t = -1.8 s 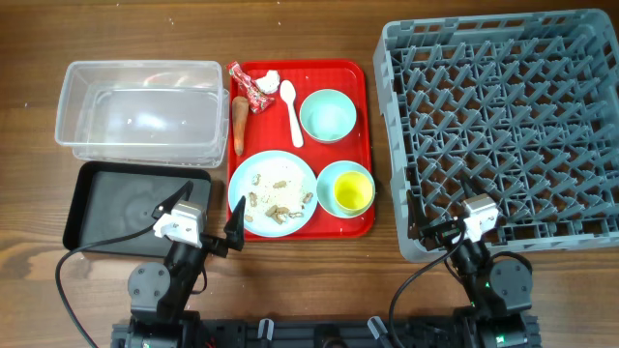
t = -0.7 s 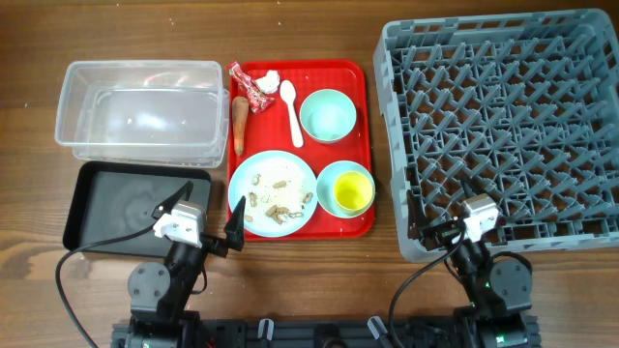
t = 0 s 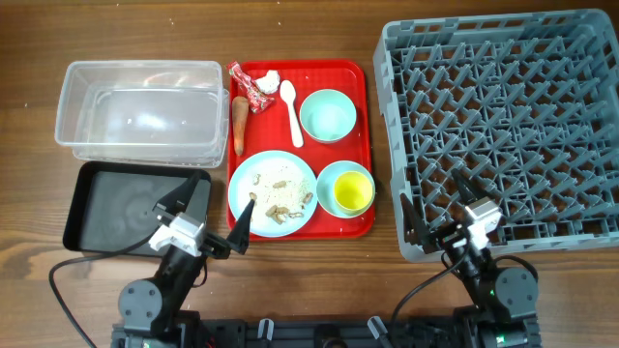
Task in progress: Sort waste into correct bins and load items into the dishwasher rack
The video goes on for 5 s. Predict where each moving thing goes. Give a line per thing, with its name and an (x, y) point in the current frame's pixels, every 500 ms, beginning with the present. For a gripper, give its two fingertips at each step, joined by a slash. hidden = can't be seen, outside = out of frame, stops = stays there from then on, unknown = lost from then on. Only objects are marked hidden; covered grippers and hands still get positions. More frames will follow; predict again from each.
yellow cup: (353, 190) (353, 190) (351, 186) (350, 182) (339, 140) (340, 121) (370, 125) (413, 121) (456, 117) stops
robot's left gripper: (199, 173)/(250, 198) (210, 108)/(258, 130) (307, 156)/(340, 163) (329, 175)/(338, 177) (299, 104)/(299, 104) (322, 118)/(322, 118) (286, 102)/(304, 99) (227, 102)/(255, 84) (248, 108)/(280, 94) (254, 110)/(289, 99) (179, 136)/(212, 107)
robot's right gripper: (404, 195)/(452, 172) (409, 139)/(459, 130) (423, 125)/(465, 139) (429, 128)/(470, 145) (398, 110)/(429, 102) (358, 152)/(362, 117) (397, 120)/(404, 104) (461, 167)/(485, 183) (478, 97)/(504, 113) (431, 90)/(475, 107) (342, 120)/(363, 120)

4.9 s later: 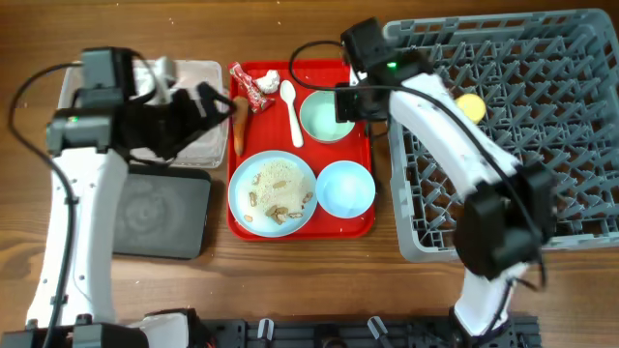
mint green bowl: (328, 115) (354, 74) hidden hidden hidden hidden (503, 81) stops
light blue bowl: (345, 189) (345, 189) (345, 189) (345, 189) (345, 189) (345, 189) (345, 189) (352, 169) (379, 91) hidden (573, 96)
robot's left gripper: (199, 133)/(234, 109) (174, 137)/(207, 107) stops
robot's right gripper: (341, 112)/(363, 111) (361, 112)/(361, 112) (572, 71)/(572, 71) outside (598, 99)/(598, 99) (440, 72)/(477, 64) (346, 140)/(374, 127) (360, 175)/(361, 175) (494, 75)/(495, 76) outside (594, 102)/(594, 102)

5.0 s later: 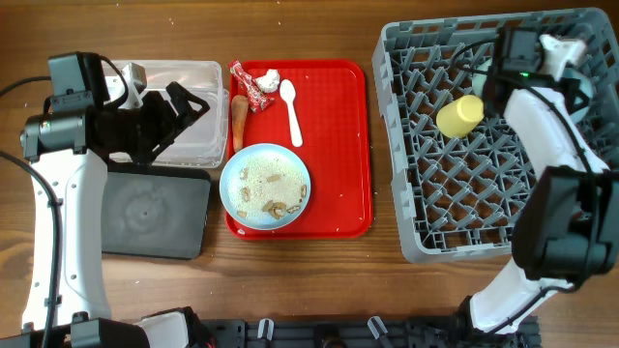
light blue bowl: (567, 95) (585, 103) (592, 108) (569, 105) (546, 102) (534, 101) hidden hidden hidden (533, 111) (533, 111)
robot's right gripper: (589, 102)/(589, 102) outside (597, 111)/(599, 111) (520, 78)/(546, 78) (333, 140)/(355, 129) (468, 57)/(472, 59) (514, 63)/(514, 63) (519, 80)/(525, 83) (325, 143)/(349, 133) (290, 111)/(312, 103) (285, 113)/(305, 109)

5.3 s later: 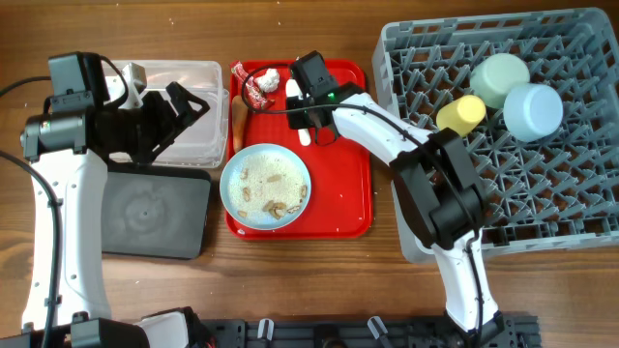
white plastic spoon: (298, 111) (309, 110) (312, 110) (322, 108) (386, 89) (406, 120) (411, 128) stops
robot's left gripper: (173, 137)/(207, 107) (173, 137)/(207, 107) (173, 137)/(207, 107) (173, 137)/(207, 107) (173, 137)/(207, 107) (173, 137)/(207, 107) (173, 137)/(207, 107) (173, 137)/(207, 107) (173, 137)/(207, 107) (173, 137)/(207, 107) (186, 121)/(215, 90)
robot's right gripper: (299, 113)/(302, 112) (329, 76)/(335, 75) (302, 113)/(322, 110) (316, 113)/(320, 113) (410, 76)/(415, 76) (383, 107)/(407, 104) (407, 95)/(444, 90) (412, 146)/(472, 126) (404, 188)/(455, 162) (405, 198)/(455, 177) (405, 198)/(456, 177)

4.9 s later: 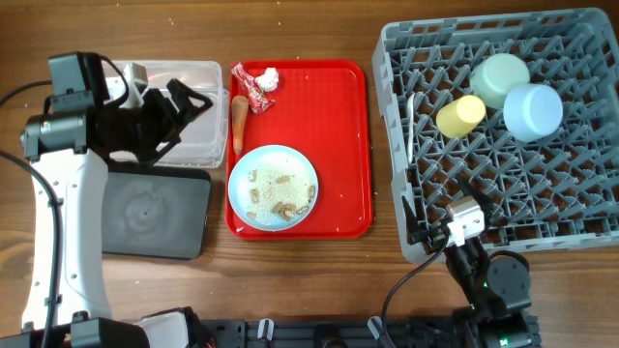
light blue plate: (274, 188) (274, 188) (274, 187) (273, 167) (277, 152) (282, 140) (251, 164) (197, 177) (150, 182) (147, 171) (151, 161)
rice and peanut scraps: (279, 193) (279, 193) (279, 193) (277, 173) (277, 158) (275, 146) (242, 173) (188, 191) (140, 206) (136, 215) (138, 214)
carrot: (239, 124) (239, 124) (239, 124) (239, 112) (240, 104) stops
robot's left gripper: (180, 135)/(210, 102) (304, 146)/(334, 143) (306, 163)/(322, 162) (306, 154)/(325, 156) (321, 154)/(325, 155) (327, 136)/(327, 136) (308, 160)/(308, 160) (248, 161)/(249, 161) (184, 161)/(185, 161) (153, 152)/(153, 152) (135, 157)/(135, 157)

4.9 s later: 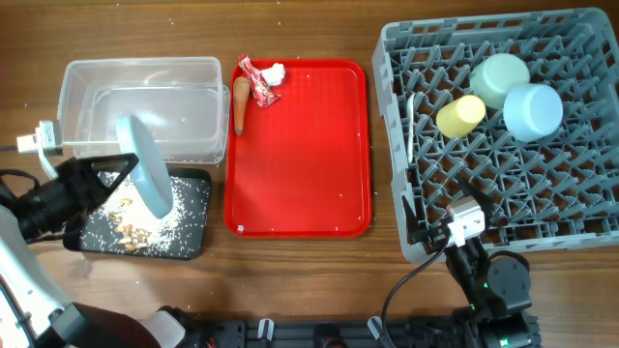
light blue plate: (145, 165) (177, 141) (350, 29) (413, 62) (419, 82) (417, 75) (413, 67) (420, 82) stops
crumpled white tissue: (274, 73) (274, 73) hidden (274, 73) (274, 73) (274, 73) (274, 73) hidden hidden hidden (292, 72)
robot's left gripper: (135, 157)/(135, 157) (147, 144)/(147, 144) (360, 20)/(360, 20) (401, 45)/(401, 45) (411, 60)/(411, 60) (415, 44)/(415, 44) (414, 44)/(414, 44) (386, 70)/(405, 42) (268, 74)/(304, 67) (267, 83)/(284, 82) (194, 76)/(198, 74)

